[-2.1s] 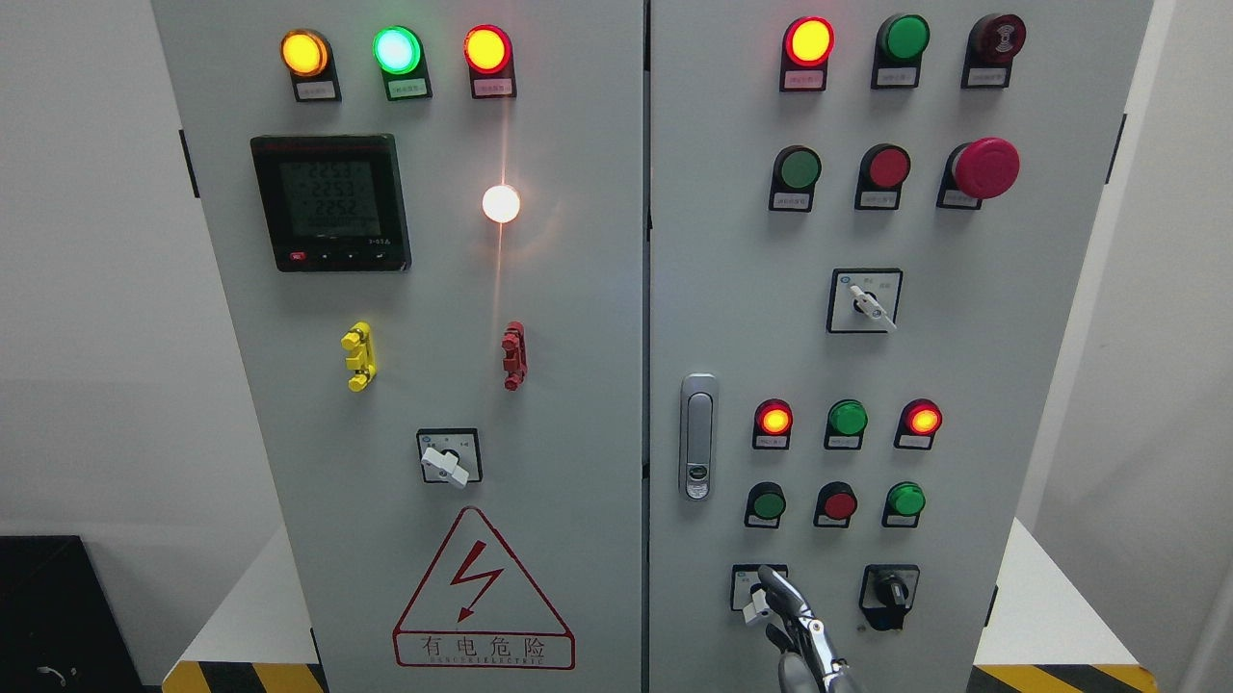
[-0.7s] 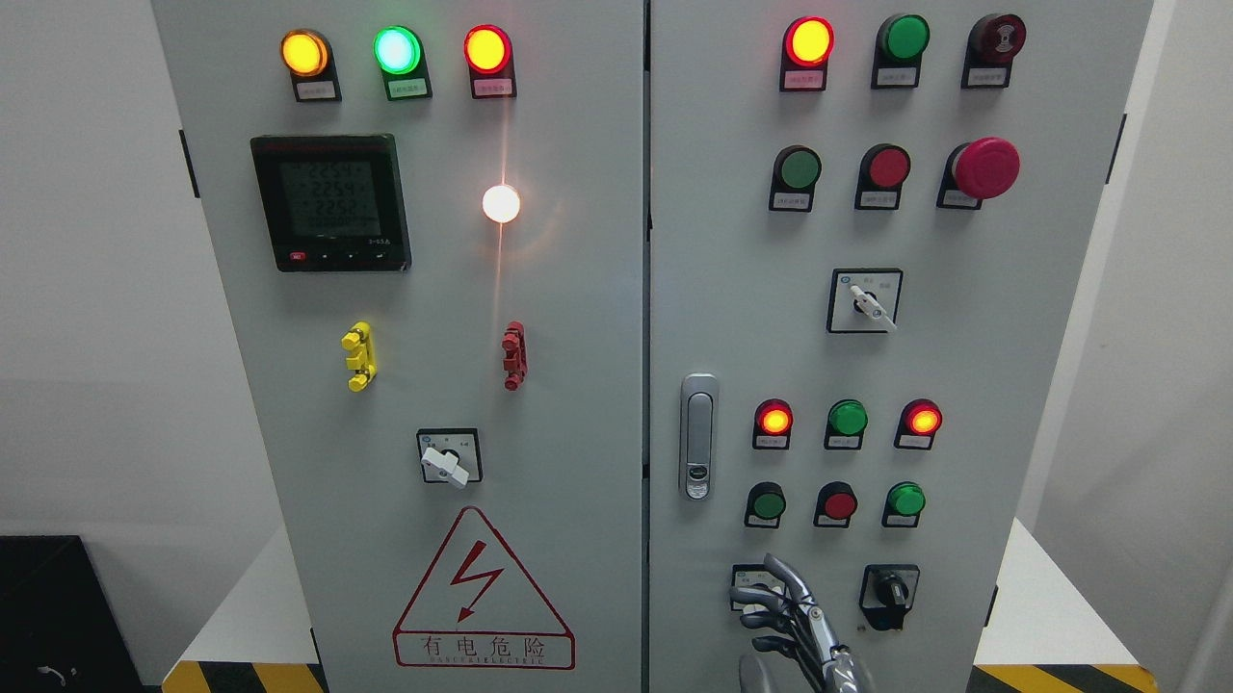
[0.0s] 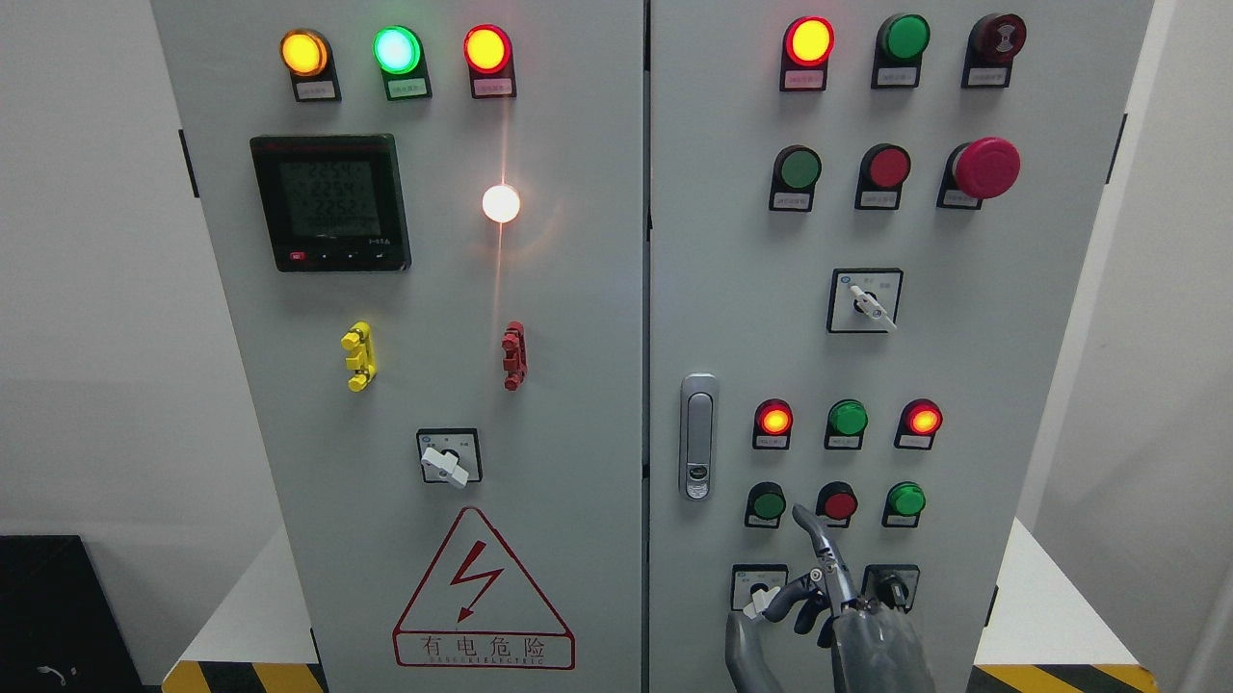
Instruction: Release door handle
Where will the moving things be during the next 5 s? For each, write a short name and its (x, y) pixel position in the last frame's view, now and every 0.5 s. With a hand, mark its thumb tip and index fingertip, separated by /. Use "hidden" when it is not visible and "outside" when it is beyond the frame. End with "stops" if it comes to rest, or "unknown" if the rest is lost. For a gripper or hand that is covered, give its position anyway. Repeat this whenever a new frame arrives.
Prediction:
right robot hand: (736, 612)/(798, 508) (721, 603)/(774, 491) (698, 594)/(746, 485) (676, 585)/(717, 479) (669, 579)/(707, 476) (662, 574)/(699, 474) stops

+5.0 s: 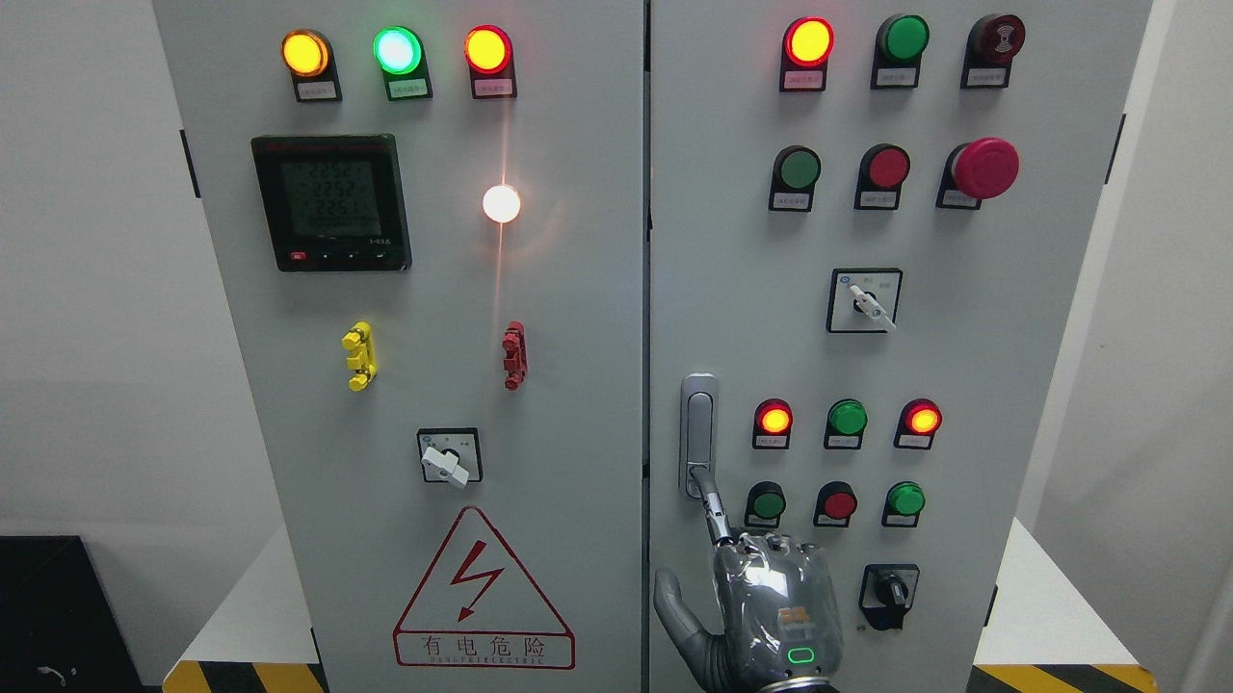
robot's right hand: (694, 582) (694, 584) (694, 587) (694, 588) (692, 591) (693, 592) (691, 597) stops

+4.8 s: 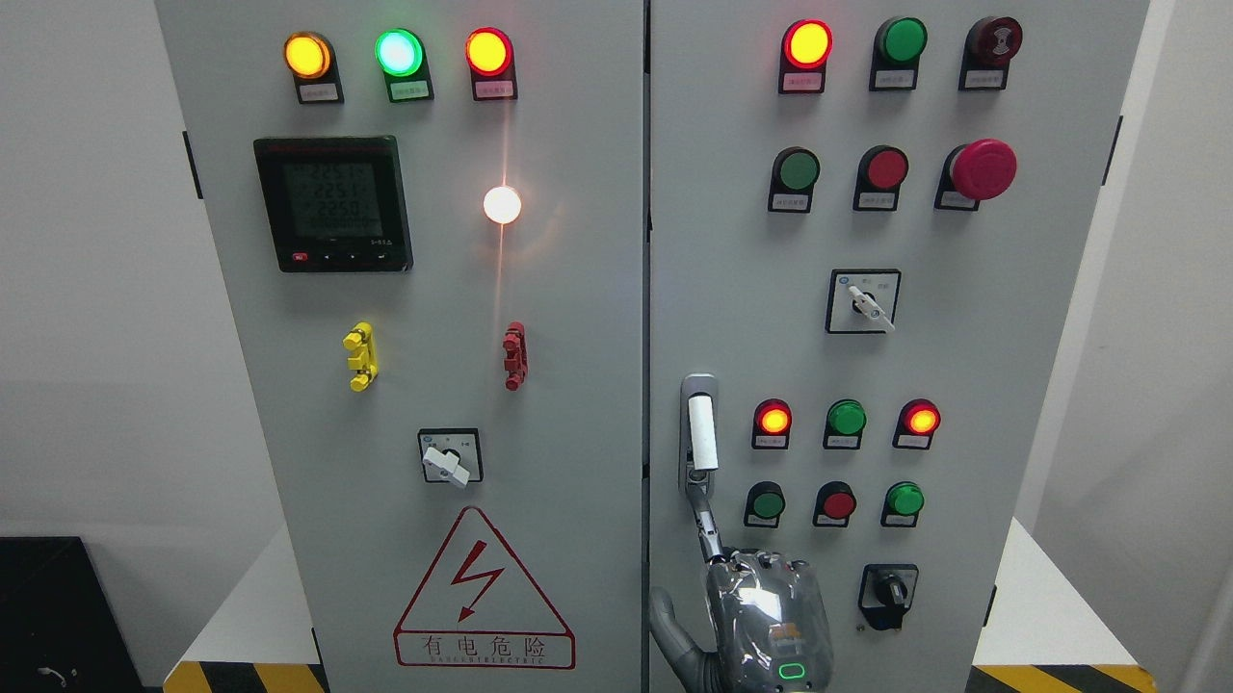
right robot hand: (657, 593)/(696, 483) (656, 592)/(696, 483) (655, 591)/(696, 483) (653, 586)/(696, 483) (654, 580)/(697, 480) (655, 578)/(697, 482) (658, 592)/(694, 498) (663, 615)/(696, 535) (669, 637)/(705, 581) (675, 650)/(725, 626) (681, 652)/(745, 648)

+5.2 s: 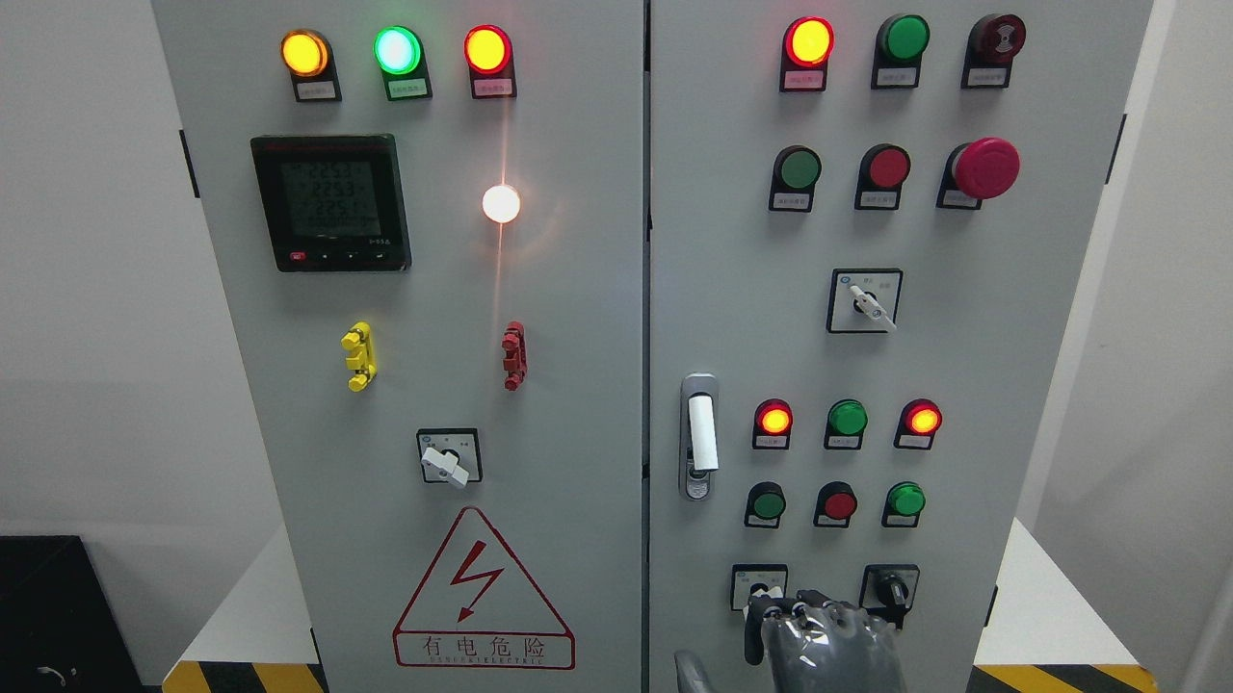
right robot hand: (684, 653)/(753, 656) (688, 612)/(761, 626) (678, 568)/(753, 585) (669, 537)/(740, 553) (664, 516)/(736, 531) (662, 496)/(733, 512) (668, 481)/(736, 502) (675, 471)/(738, 499) (677, 469)/(740, 498) stops

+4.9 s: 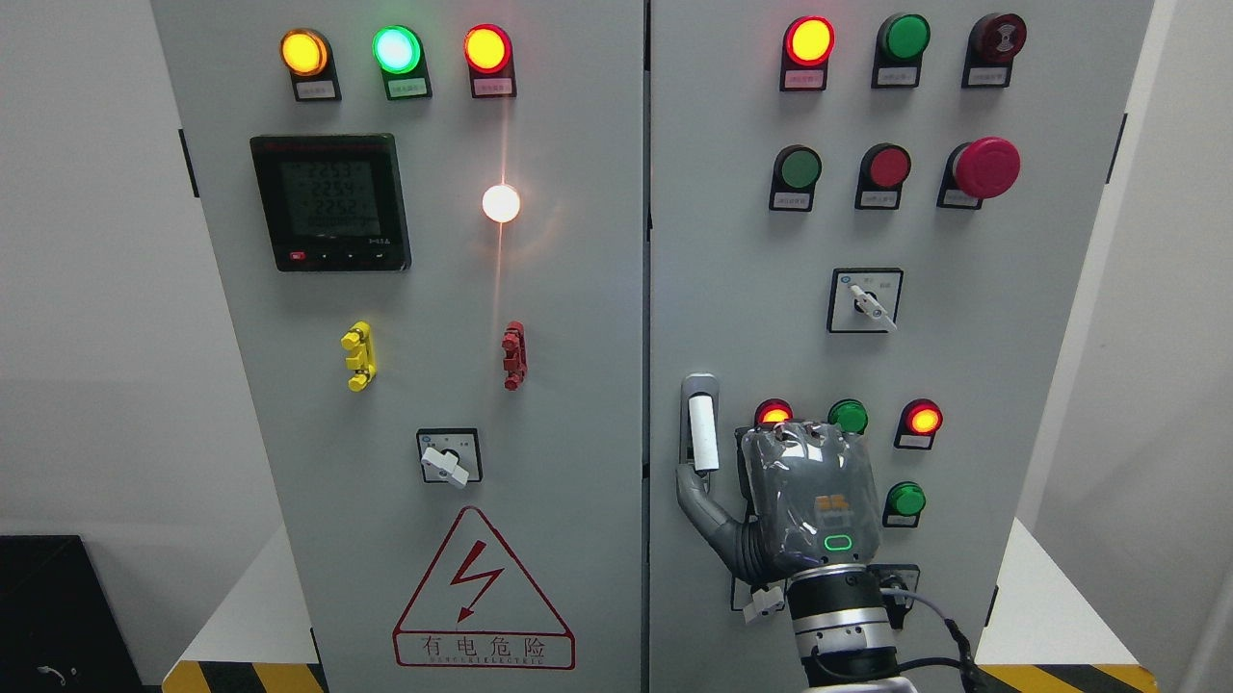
right robot hand: (684, 466)/(747, 497) (686, 464)/(749, 497) (688, 462)/(751, 497) (689, 461)/(753, 497) (690, 460)/(753, 497) (692, 460)/(755, 495) (695, 458)/(759, 493) (704, 457)/(766, 490) (709, 455)/(770, 488) stops

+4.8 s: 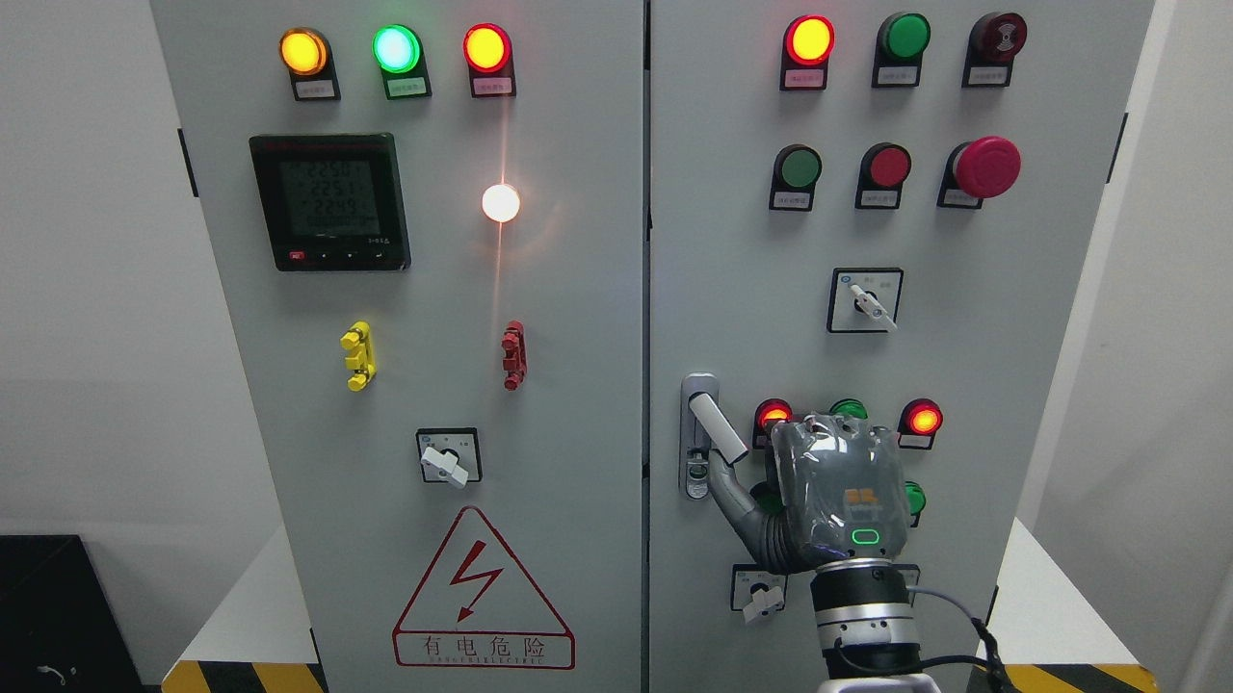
right robot hand: (715, 454)/(774, 487) (720, 451)/(778, 485) (724, 447)/(782, 482) (727, 444)/(786, 480) (730, 443)/(789, 479) (733, 441)/(792, 477) (737, 439)/(795, 474) (739, 434)/(799, 472) (741, 432)/(801, 470) (742, 463)/(797, 484) (742, 504)/(790, 502)

